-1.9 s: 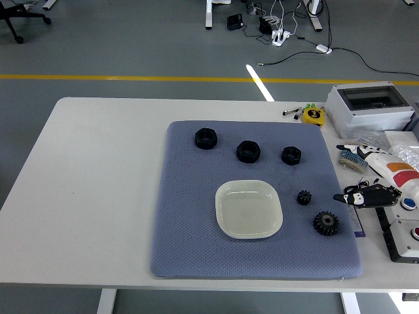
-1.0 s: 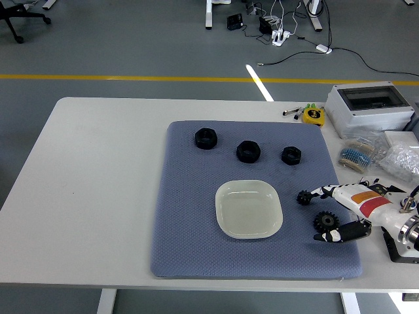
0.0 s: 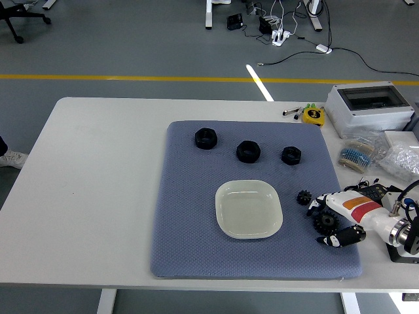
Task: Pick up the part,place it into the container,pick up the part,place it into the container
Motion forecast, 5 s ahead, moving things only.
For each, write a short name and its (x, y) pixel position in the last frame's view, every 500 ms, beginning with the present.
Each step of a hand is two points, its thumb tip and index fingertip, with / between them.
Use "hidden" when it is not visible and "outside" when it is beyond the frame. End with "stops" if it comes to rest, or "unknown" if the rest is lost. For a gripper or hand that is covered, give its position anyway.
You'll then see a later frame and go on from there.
large black gear: (326, 223) (328, 222) (327, 211) (299, 196) (266, 194) (243, 213) (238, 218) stops
white and black robot hand: (317, 239)/(307, 214) (320, 230)/(314, 220) (316, 219)/(312, 211) (289, 206)/(283, 198) (257, 205)/(250, 198) (244, 226)/(225, 199) (245, 219)/(223, 168) (271, 209)/(258, 167) (286, 199)/(282, 179) (292, 199)/(289, 182) (299, 203)/(295, 188)

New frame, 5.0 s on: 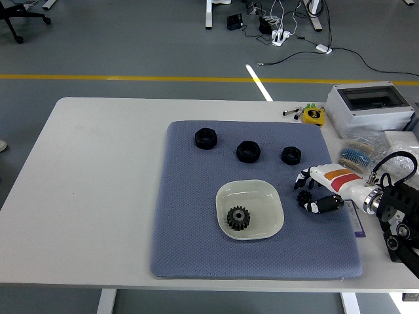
small black gear: (304, 198) (303, 198) (302, 197) (299, 182) (275, 185) (250, 201) (237, 210) (237, 214) stops
white and black robot hand: (299, 203)/(295, 188) (301, 203)/(296, 192) (301, 203)/(295, 193) (297, 189)/(291, 178) (274, 193)/(267, 181) (251, 209)/(241, 197) (241, 220)/(227, 204) (242, 225)/(229, 208) (243, 224)/(222, 196) (247, 217)/(221, 183) (264, 195)/(247, 152)

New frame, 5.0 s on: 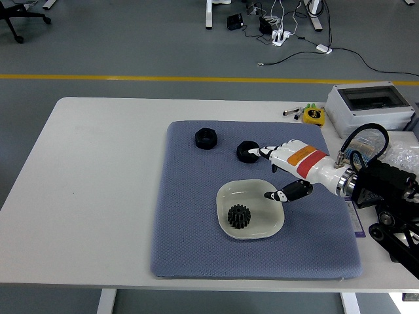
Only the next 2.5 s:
white and black robot hand: (264, 195)/(247, 152) (278, 169)/(283, 114) (340, 141)/(333, 118) (382, 126)/(366, 122) stops

